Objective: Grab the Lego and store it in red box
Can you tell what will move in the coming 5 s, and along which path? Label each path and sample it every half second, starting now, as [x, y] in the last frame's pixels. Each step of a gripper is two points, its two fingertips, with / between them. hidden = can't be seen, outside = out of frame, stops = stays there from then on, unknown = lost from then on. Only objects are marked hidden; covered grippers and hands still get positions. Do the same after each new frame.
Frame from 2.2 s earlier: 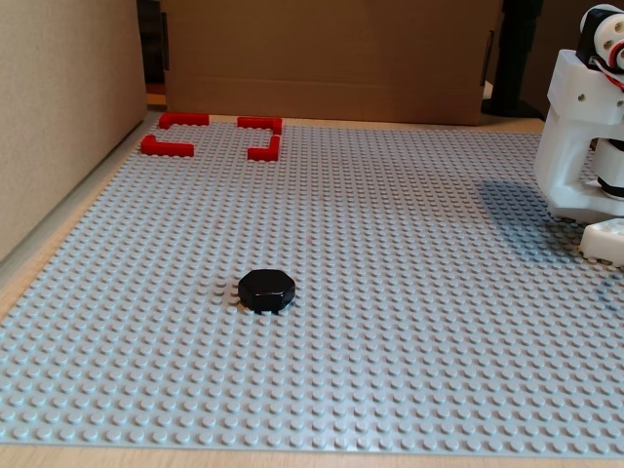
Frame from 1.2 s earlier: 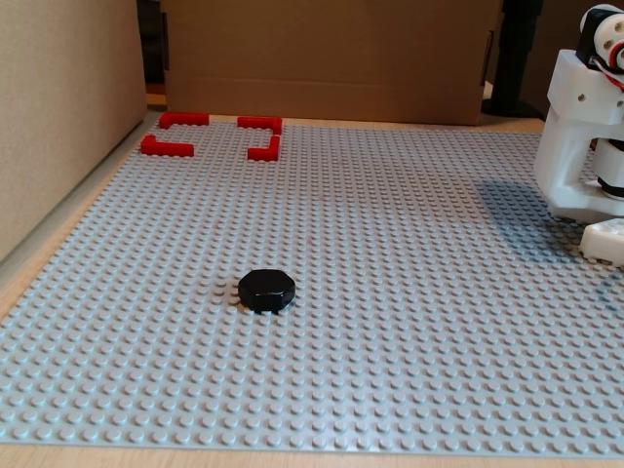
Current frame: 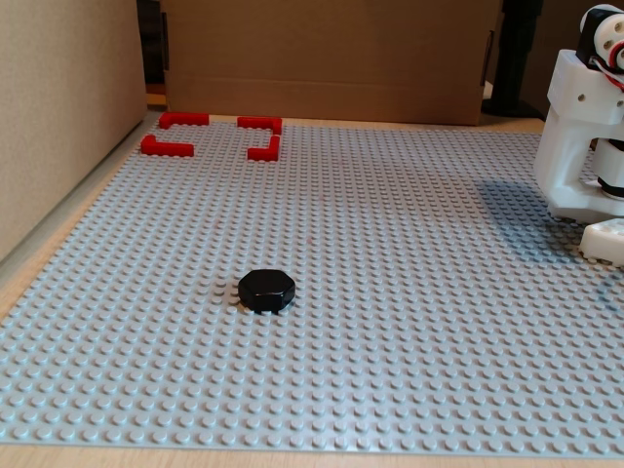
white robot gripper: outside outside [394, 4]/[375, 0] [309, 123]/[278, 105] [283, 236]/[250, 210] [287, 254]/[238, 214] [297, 294]/[238, 253] [302, 319]/[236, 277] [298, 325]/[235, 282] [288, 327]/[233, 283] [289, 314]/[235, 274]

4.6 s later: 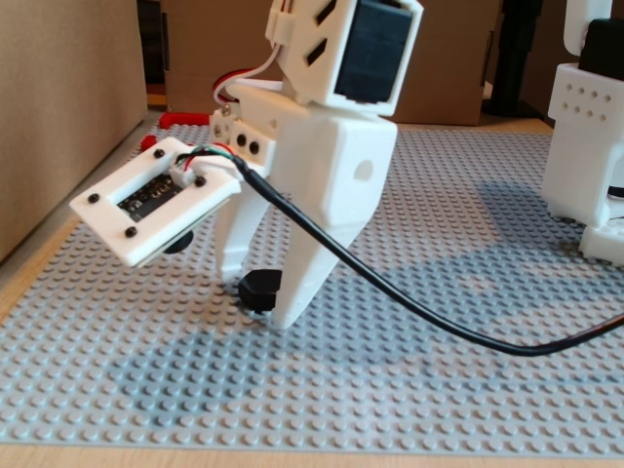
black hexagonal Lego piece: [266, 290] [266, 290] [264, 289] [258, 145] [252, 1] hidden [367, 146] [387, 154] stops
white robot gripper: [281, 327]/[228, 282] [292, 311]/[237, 272] [292, 310]/[251, 276] [278, 163]/[247, 138] [265, 17]/[244, 0] outside [269, 22]/[279, 16] [320, 51]/[329, 41] [362, 108]/[369, 94] [381, 144]/[385, 126] [386, 160]/[390, 141]

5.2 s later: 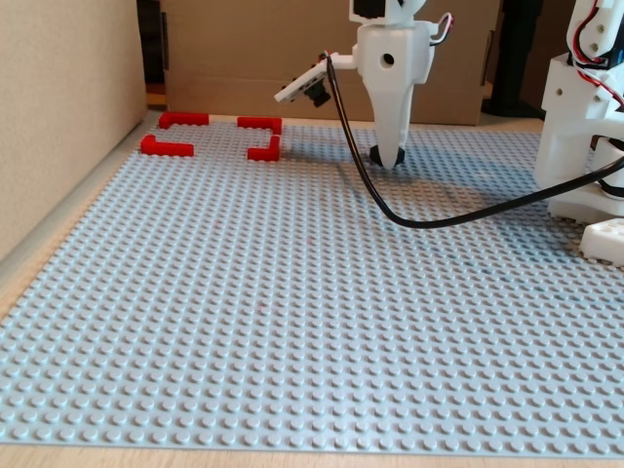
black hexagonal Lego piece: [387, 154] [386, 156] [346, 137] [280, 104] [245, 141] [232, 155] stops
white robot gripper: [388, 167]/[392, 146] [383, 167]/[388, 148] [340, 147]/[349, 130] [271, 113]/[285, 99] [223, 98]/[247, 89] [237, 62]/[257, 54] [238, 75]/[257, 63] [227, 125]/[247, 110] [220, 158]/[239, 142] [216, 157]/[231, 145] [224, 143]/[239, 131]

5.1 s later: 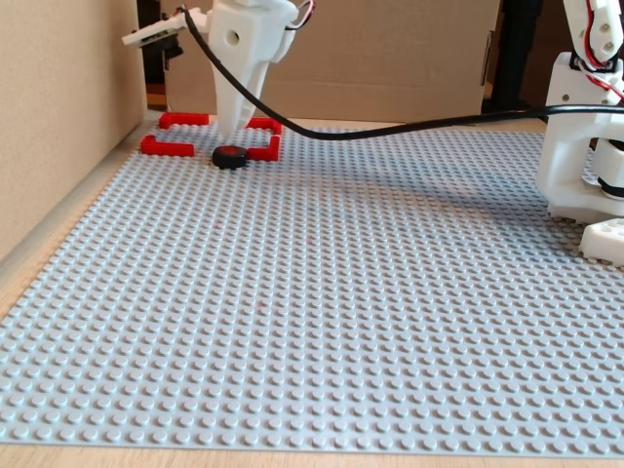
black hexagonal Lego piece: [230, 157] [230, 157] [230, 157] [228, 159] [226, 155] [230, 124] [246, 114] [258, 133] stops
white robot gripper: [226, 139]/[242, 128] [222, 144]/[247, 126] [210, 159]/[234, 144] [212, 162]/[232, 149] [215, 160]/[234, 146] [219, 129]/[238, 116] [227, 108]/[250, 98] outside outside outside outside

